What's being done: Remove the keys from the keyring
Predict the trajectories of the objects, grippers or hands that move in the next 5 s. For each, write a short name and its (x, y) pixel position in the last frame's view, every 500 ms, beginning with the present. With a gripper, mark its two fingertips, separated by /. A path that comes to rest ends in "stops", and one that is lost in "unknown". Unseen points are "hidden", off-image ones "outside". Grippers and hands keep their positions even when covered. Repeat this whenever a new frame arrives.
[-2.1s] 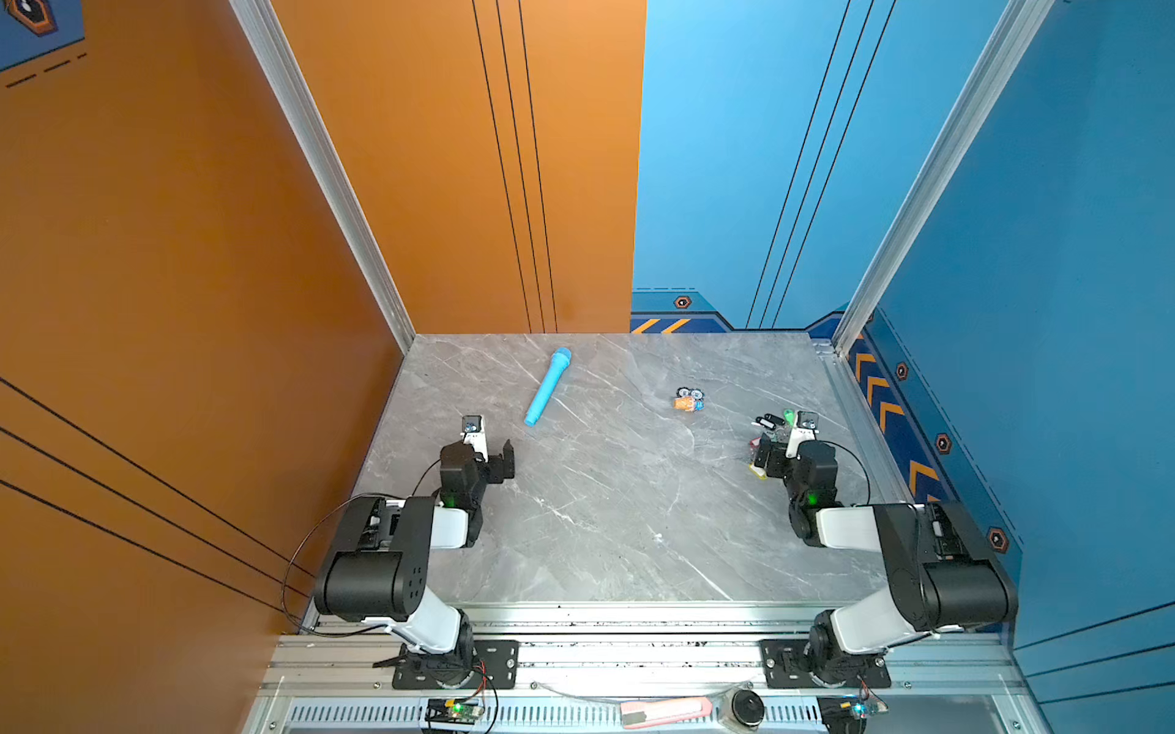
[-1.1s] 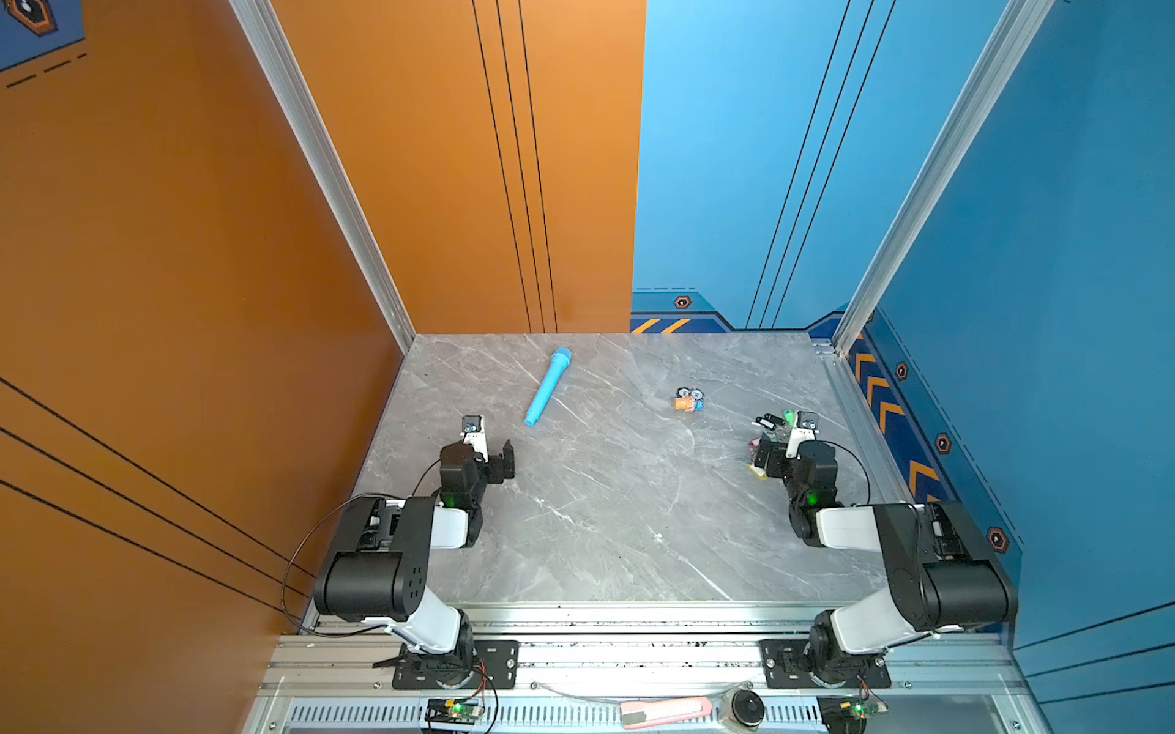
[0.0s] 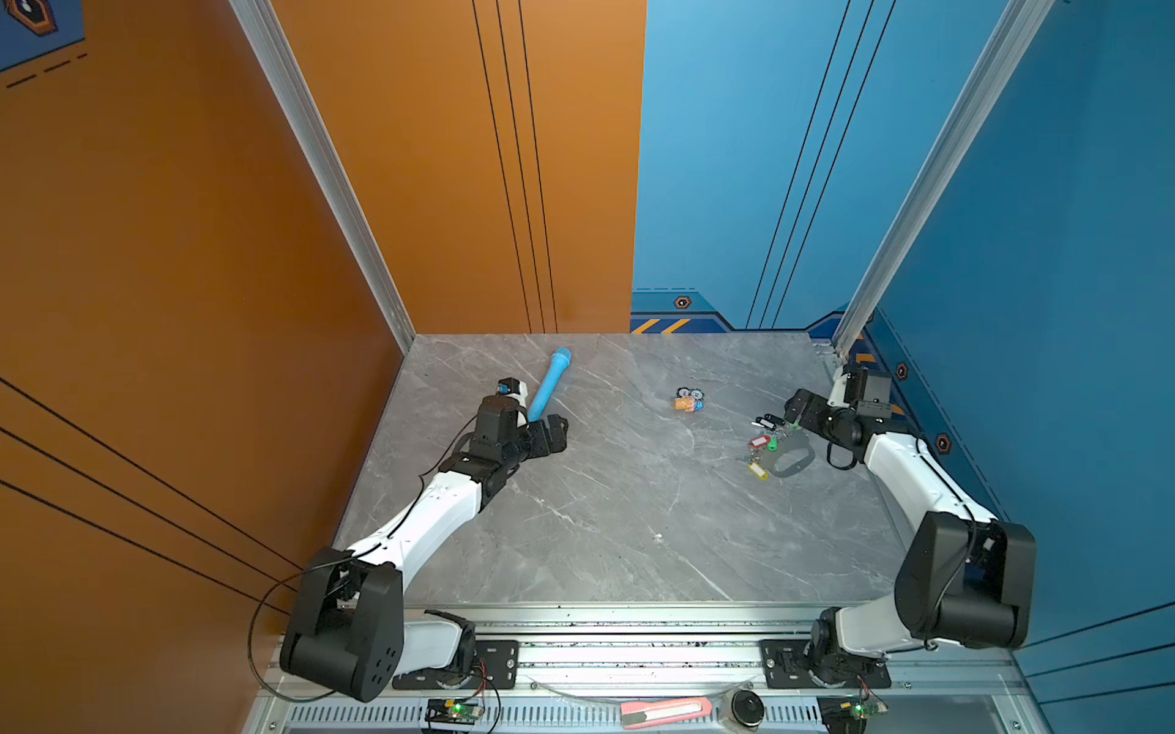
metal keyring plate with coloured key tags: (782, 448) (782, 448) (782, 448) (782, 448) (781, 448) (773, 449) (752, 457) (708, 479) (674, 494) stops
robot's left gripper: (527, 431)/(566, 423) (547, 441)/(584, 434) (545, 447)/(582, 439) (542, 450)/(579, 444) (541, 449)/(578, 443) (540, 452)/(578, 446) (538, 456)/(577, 451) (539, 459)/(577, 454) (566, 478)/(605, 476) (640, 459)/(670, 466) (659, 483)/(680, 491)
robot's right gripper: (787, 405)/(827, 424) (772, 429)/(802, 451) (762, 432)/(785, 450) (752, 433)/(774, 446) (776, 433)/(805, 452) (763, 434)/(786, 448) (742, 445)/(759, 452) (693, 481)/(711, 485) (671, 479)/(698, 485) (712, 500)/(736, 518) (708, 497)/(728, 515)

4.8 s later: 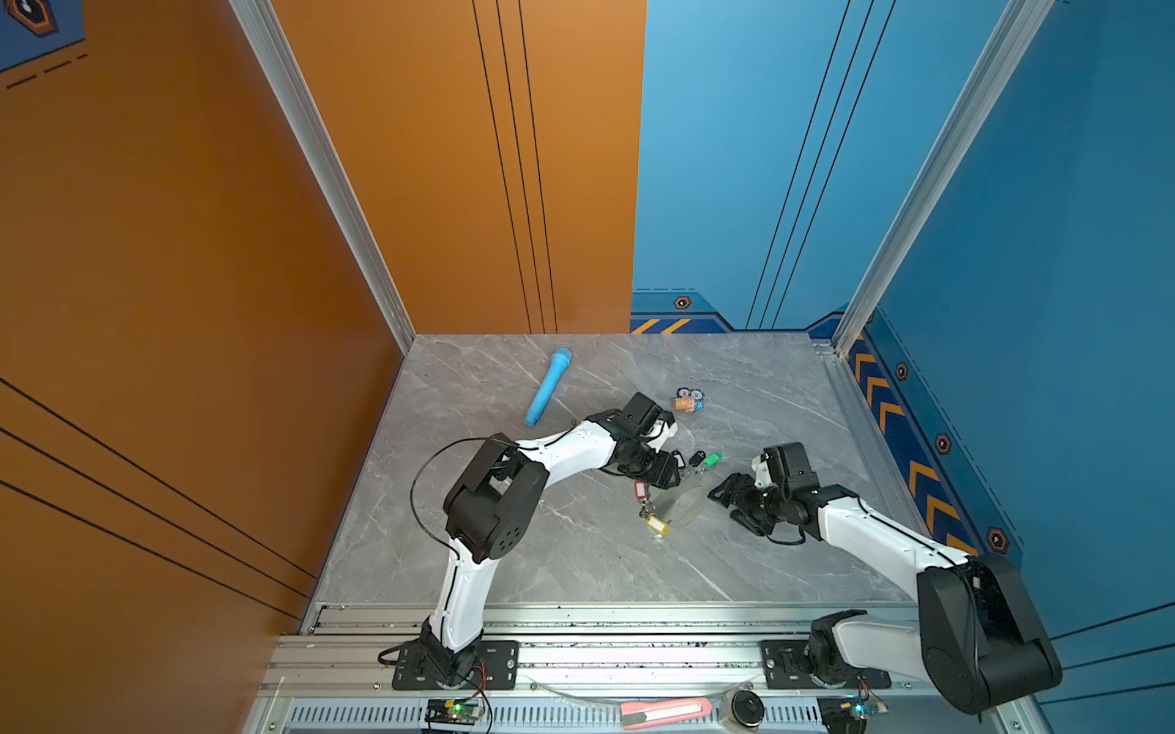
robot's left gripper: (658, 476)/(679, 483) (661, 479)/(682, 488) (662, 474)/(683, 483) (661, 463)/(681, 473) (666, 476)/(685, 484) (668, 486)/(684, 491) (681, 484)/(693, 485) (664, 467)/(678, 471) (665, 469)/(681, 473) (676, 480)/(691, 484) (685, 485)/(689, 485)
robot's right gripper: (710, 496)/(730, 514) (705, 499)/(723, 516) (699, 491)/(713, 507) (698, 489)/(710, 504) (697, 489)/(708, 502) stops

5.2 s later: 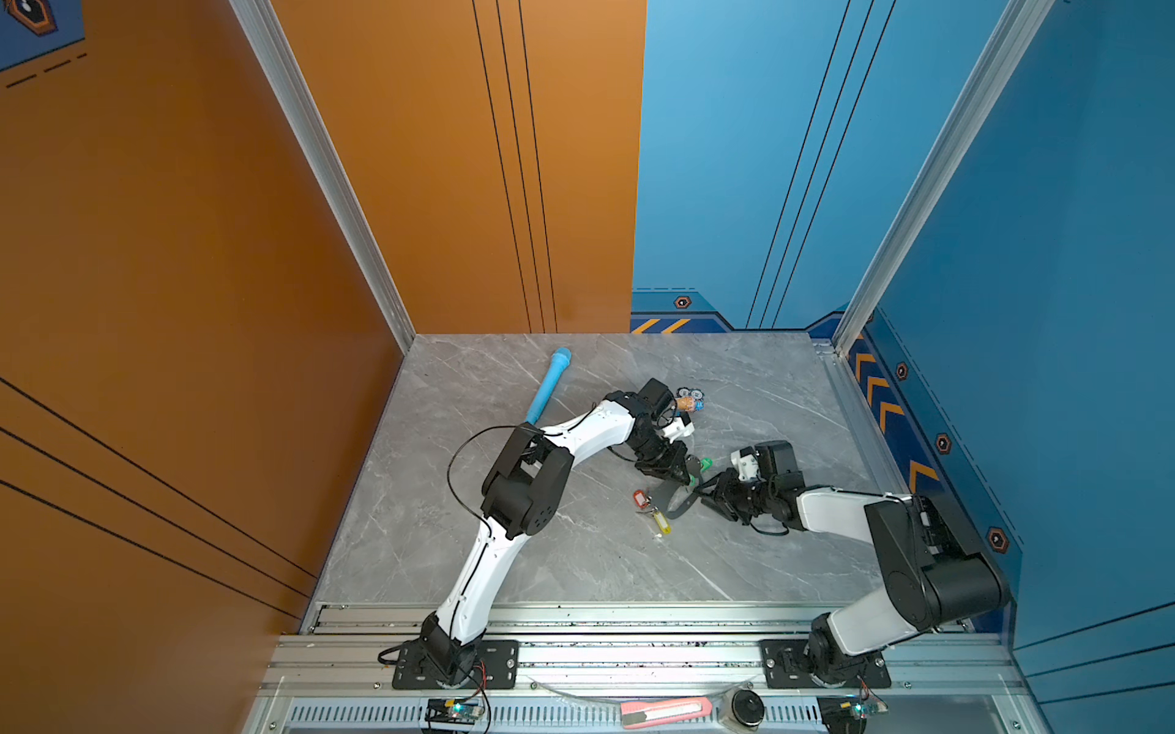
metal keyring plate with coloured key tags: (674, 494) (678, 446) (697, 383) (708, 341) (710, 328) (714, 328) (718, 338) stops
robot's left gripper: (685, 482)/(688, 482) (688, 431)/(691, 430) (710, 360)/(712, 359) (713, 325)/(715, 323) (711, 310)/(714, 305) (672, 315)/(683, 301) (641, 360)/(661, 361) (675, 405)/(692, 419) (690, 400)/(706, 412) (686, 388)/(702, 399) (676, 384)/(692, 394)
robot's right gripper: (694, 492)/(702, 500) (710, 447)/(722, 462) (714, 394)/(717, 407) (714, 359)/(713, 365) (709, 341)/(709, 341) (716, 335)/(716, 336) (718, 345)/(718, 345) stops

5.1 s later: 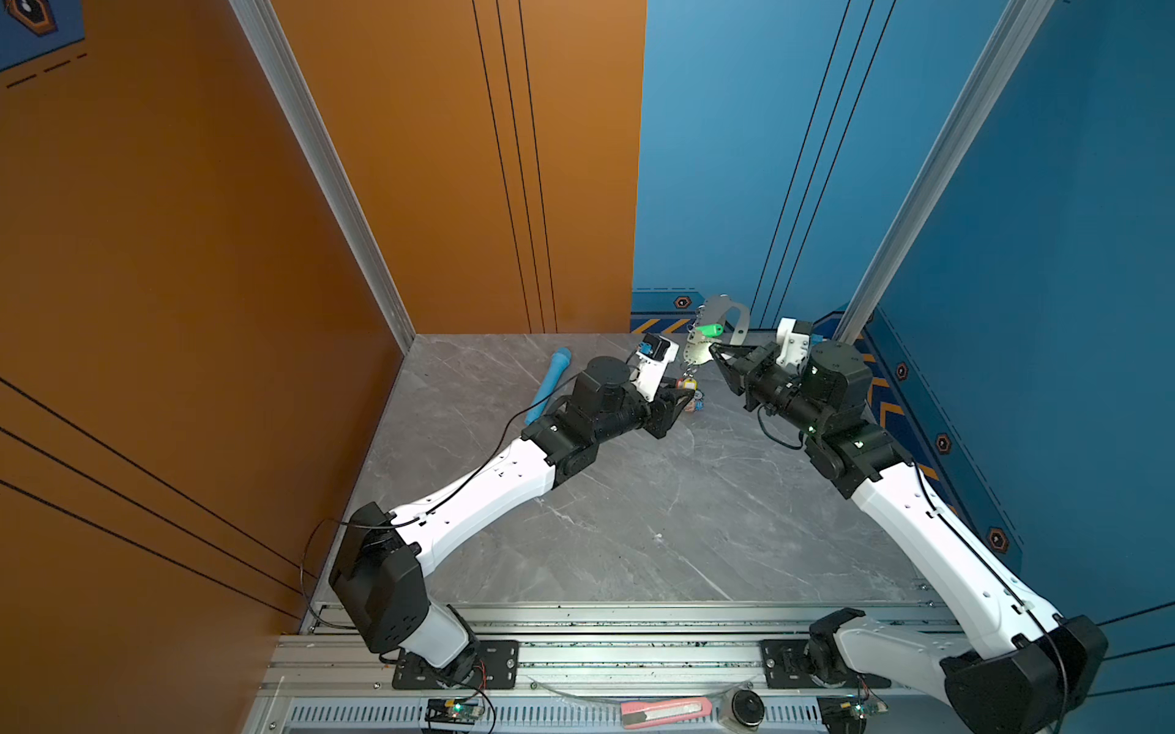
metal keyring plate with coloured key tags: (716, 338) (714, 336) (714, 336) (714, 335) (713, 334) (712, 333) (710, 331) (708, 329) (708, 326) (705, 332) (686, 359)
robot's left gripper: (678, 383)/(693, 393) (691, 385)/(704, 395) (675, 388)/(694, 402) (688, 402)/(702, 414) (683, 389)/(698, 400) (675, 388)/(690, 399) (683, 386)/(695, 395) (690, 381)/(701, 390) (689, 375)/(693, 378) (683, 377)/(684, 378) (662, 383)/(663, 384)
robot's right gripper: (711, 347)/(711, 348) (711, 346)/(711, 346) (711, 346)/(711, 346) (711, 345)/(711, 346) (709, 344)/(709, 345) (707, 345)/(707, 345) (706, 344)/(706, 345) (703, 344)/(703, 345) (706, 339)/(706, 339) (706, 339)/(706, 339) (690, 362)/(691, 365)

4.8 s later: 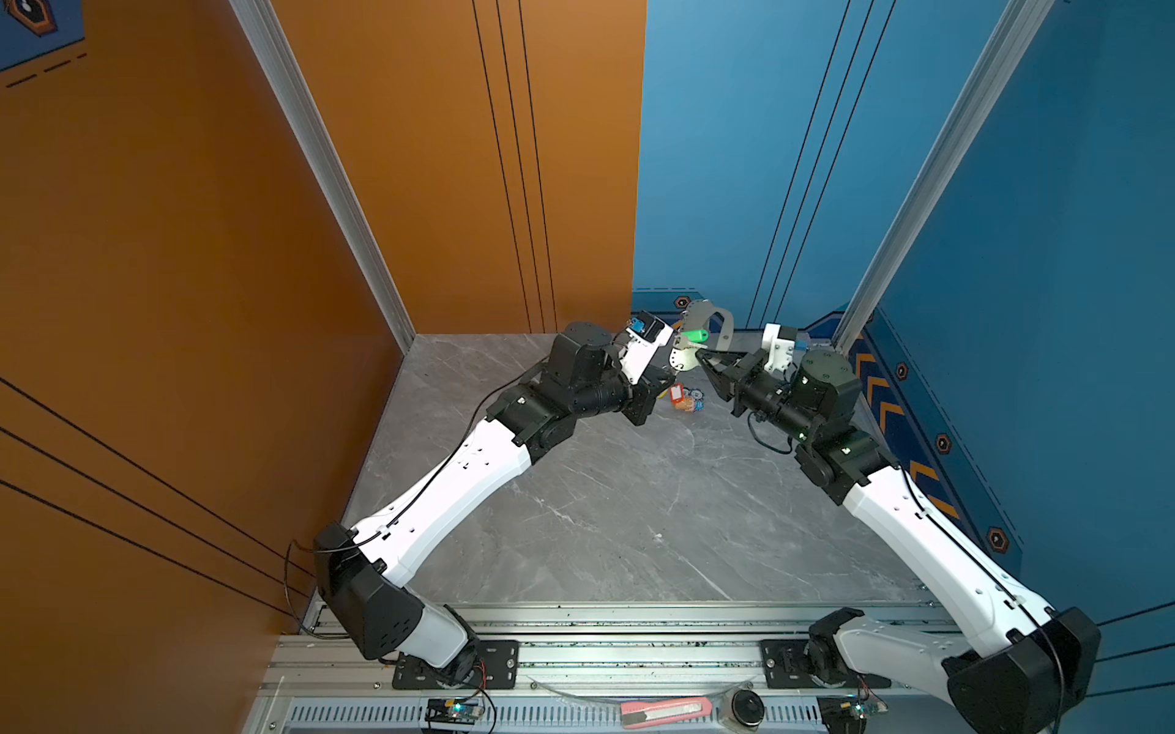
metal keyring plate with coloured key tags: (699, 343) (666, 382) (635, 415) (635, 418) (634, 440) (637, 435) (639, 435) (622, 448) stops
robot's left gripper: (671, 378)/(672, 379) (651, 392)/(652, 393) (629, 385)/(630, 387) (625, 390)/(626, 392) (635, 397)/(635, 399) (633, 402)/(634, 404) (630, 404)/(630, 406) (623, 404)/(624, 406) stops
robot's right gripper: (699, 352)/(699, 353) (679, 377)/(680, 386) (677, 400)/(684, 417) (685, 415)/(697, 411) (656, 421)/(663, 409) (645, 398)/(647, 394) (636, 401)/(639, 394) (637, 415)/(641, 402) (632, 422)/(637, 407) (628, 418)/(637, 398) (644, 404)/(652, 386)

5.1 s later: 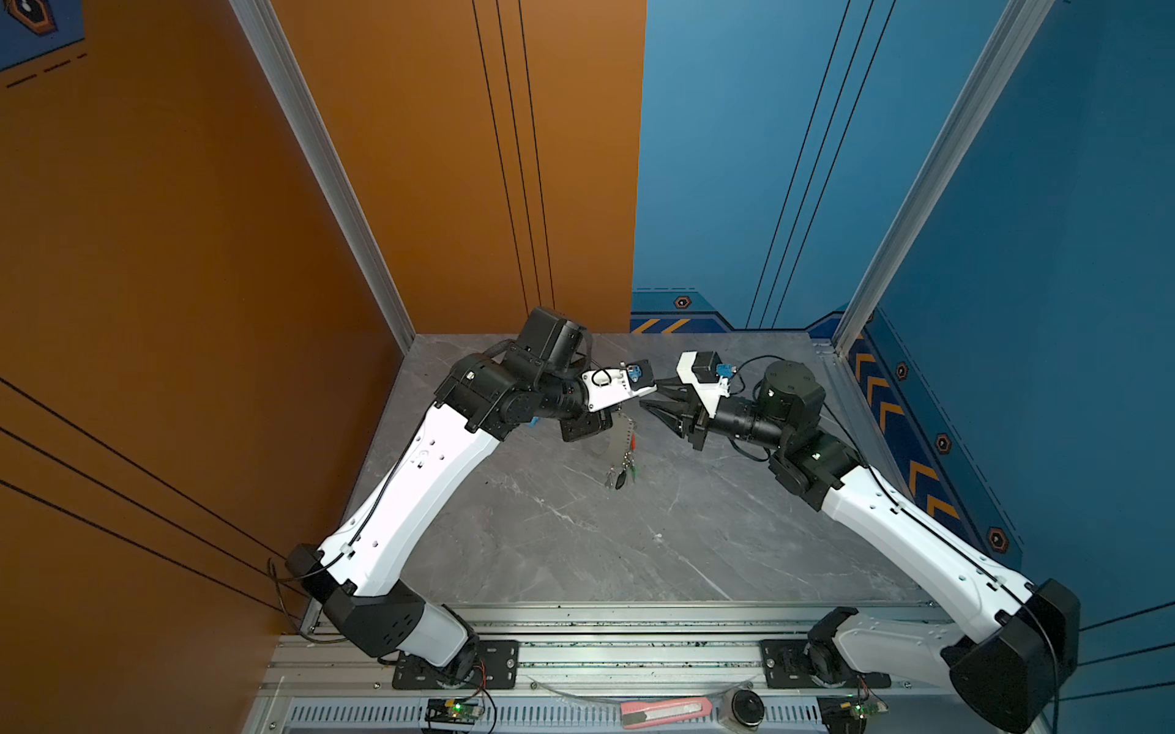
metal keyring plate with coloured key tags: (621, 450) (624, 440) (615, 442) (610, 441) (604, 439) (599, 437) (611, 446) (606, 441) (613, 448) (616, 461) (622, 474)
robot's left gripper: (618, 406)/(618, 408) (615, 397)/(615, 399) (615, 397)/(616, 399) (615, 398)/(616, 400) (607, 406)/(608, 407) (605, 410)/(606, 411) (600, 405)/(601, 406) (601, 403)/(602, 404) (605, 415)/(606, 416) (604, 428)/(605, 430) (605, 438)/(606, 440)
robot's right gripper: (641, 402)/(648, 386) (631, 412)/(636, 394) (616, 422)/(623, 408) (614, 412)/(622, 401) (610, 408)/(616, 401) (613, 405)/(613, 405) (615, 403)/(616, 402) (617, 398)/(617, 397) (620, 411)/(621, 410) (623, 422)/(624, 421) (630, 437)/(630, 436)

